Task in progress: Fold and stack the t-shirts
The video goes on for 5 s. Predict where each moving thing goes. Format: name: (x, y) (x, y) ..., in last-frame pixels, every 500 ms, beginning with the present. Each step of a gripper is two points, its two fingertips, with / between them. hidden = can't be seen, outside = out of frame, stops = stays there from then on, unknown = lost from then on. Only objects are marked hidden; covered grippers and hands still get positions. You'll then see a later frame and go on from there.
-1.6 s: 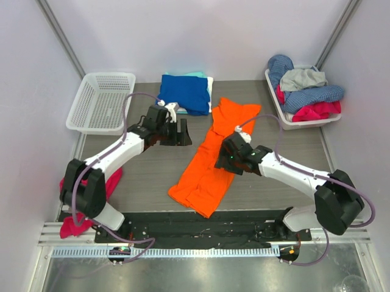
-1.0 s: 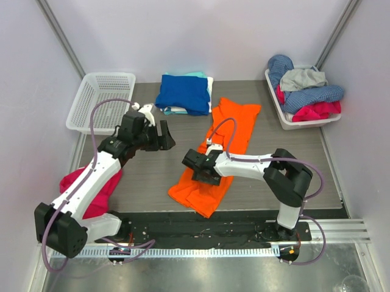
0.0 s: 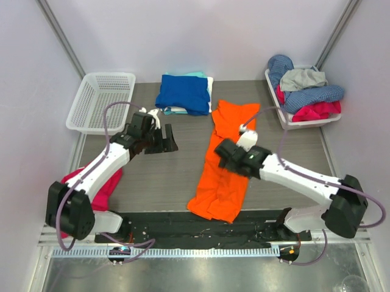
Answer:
robot's left gripper: (161, 150)/(177, 148) (170, 144)/(185, 142) (168, 153)/(183, 150) (167, 155)/(182, 153) (166, 155)/(182, 152) (181, 136)/(196, 134) (203, 137)/(209, 137) (210, 134)/(215, 134) (217, 135)/(220, 135) stops
robot's right gripper: (225, 163)/(241, 167) (234, 123)/(248, 128) (229, 121)/(242, 124) (230, 120)/(244, 121) (234, 121)/(248, 122) (252, 117)/(266, 121) (250, 116)/(264, 120) (251, 116)/(265, 120) (252, 116)/(266, 120) (249, 113)/(263, 117) (250, 119)/(257, 121)

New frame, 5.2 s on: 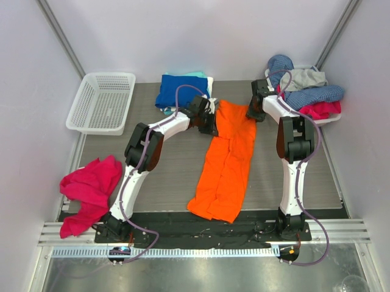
orange t-shirt: (227, 161) (227, 161) (227, 161) (227, 161) (227, 161) (227, 161) (229, 160) (229, 160) (229, 160) (228, 160) (230, 149)
robot's left gripper: (218, 136)/(218, 136) (217, 136)/(218, 136) (217, 135)/(217, 135) (217, 135)/(217, 135) (217, 135)/(217, 135) (217, 135)/(217, 135) (217, 135)/(217, 135) (216, 135)/(217, 135) (191, 127)/(208, 126) (170, 132)/(188, 132) (159, 136)/(179, 136)
robot's right gripper: (250, 119)/(257, 121) (250, 118)/(259, 121) (251, 117)/(259, 120) (253, 116)/(258, 117) (256, 117)/(256, 117) (262, 115)/(262, 115) (265, 117)/(265, 117) (258, 111)/(273, 117) (237, 108)/(254, 113) (230, 132)/(247, 136) (226, 126)/(243, 130)

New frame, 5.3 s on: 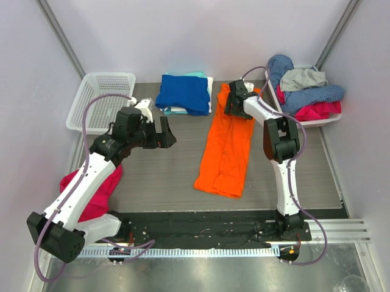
orange t-shirt: (231, 140) (231, 140) (231, 140) (231, 140) (231, 140) (231, 140) (231, 140) (229, 143) (226, 151) (227, 149) (229, 142)
robot's left gripper: (156, 140)/(175, 140) (166, 149)/(184, 148) (182, 172)/(197, 169) (196, 187)/(209, 186) (196, 185)/(207, 184) (194, 183)/(203, 183) (198, 183)/(198, 183) (193, 179)/(193, 179) (184, 193)/(184, 193) (191, 175)/(191, 175) (197, 158)/(197, 158)
robot's right gripper: (231, 114)/(247, 118) (239, 99)/(257, 105) (240, 172)/(255, 182) (246, 186)/(261, 197) (240, 191)/(255, 201) (237, 190)/(244, 195) (240, 194)/(240, 194) (237, 193)/(237, 193) (224, 210)/(224, 210) (222, 198)/(222, 198) (232, 175)/(232, 175)

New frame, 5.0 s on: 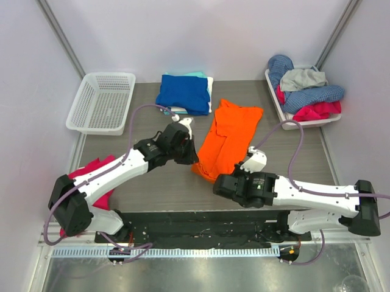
robot's left gripper: (197, 159)/(198, 159) (204, 141)/(204, 141) (212, 135)/(212, 135) (212, 133)/(212, 133) (212, 129)/(212, 129) (195, 115)/(210, 112) (181, 163)/(194, 162) (186, 159)/(197, 159) (193, 157)/(200, 156) (195, 158)/(198, 158) (196, 159)/(197, 159)
robot's right gripper: (232, 177)/(232, 177) (240, 157)/(240, 157) (243, 153)/(243, 153) (248, 148)/(248, 148) (247, 146)/(248, 147) (250, 123)/(265, 133) (236, 161)/(252, 169) (229, 171)/(243, 179) (227, 171)/(242, 180) (226, 172)/(240, 181) (226, 172)/(237, 179)

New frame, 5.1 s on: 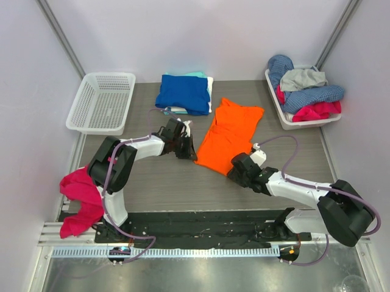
orange t-shirt: (230, 138) (223, 144) (212, 161) (207, 169) (207, 162) (208, 157) (208, 154) (207, 151) stops
robot's left gripper: (197, 159)/(197, 159) (193, 167)/(193, 167) (184, 190)/(184, 190) (184, 201)/(185, 201) (189, 178)/(189, 178) (183, 157)/(183, 157) (186, 144)/(186, 144) (187, 140)/(187, 140) (177, 132)/(188, 129) (166, 128)/(177, 124) (160, 141)/(173, 137)
robot's right gripper: (229, 174)/(235, 178) (234, 180)/(234, 180) (233, 190)/(233, 190) (232, 197)/(232, 197) (230, 182)/(230, 182) (229, 159)/(229, 159) (222, 144)/(222, 144) (224, 136)/(224, 136) (220, 127)/(228, 131) (221, 125)/(233, 129) (201, 136)/(214, 136)

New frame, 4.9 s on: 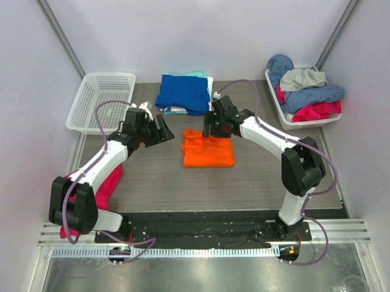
orange t-shirt: (208, 148) (208, 148) (207, 148) (207, 147) (207, 147) (208, 147) (208, 147) (207, 147) (207, 147) (208, 147) (217, 153)
robot's left gripper: (161, 140)/(174, 136) (159, 146)/(172, 142) (158, 146)/(171, 142) (157, 145)/(170, 141) (157, 154)/(171, 150) (161, 158)/(175, 152) (173, 142)/(187, 137) (179, 136)/(192, 131) (172, 137)/(185, 131) (146, 134)/(158, 125) (147, 151)/(160, 141)
robot's right gripper: (204, 135)/(217, 136) (200, 141)/(212, 140) (194, 134)/(206, 133) (196, 125)/(208, 124) (212, 139)/(226, 140) (207, 152)/(220, 151) (207, 153)/(219, 153) (206, 153)/(218, 152) (204, 147)/(217, 147) (189, 143)/(202, 141) (205, 160)/(218, 158)

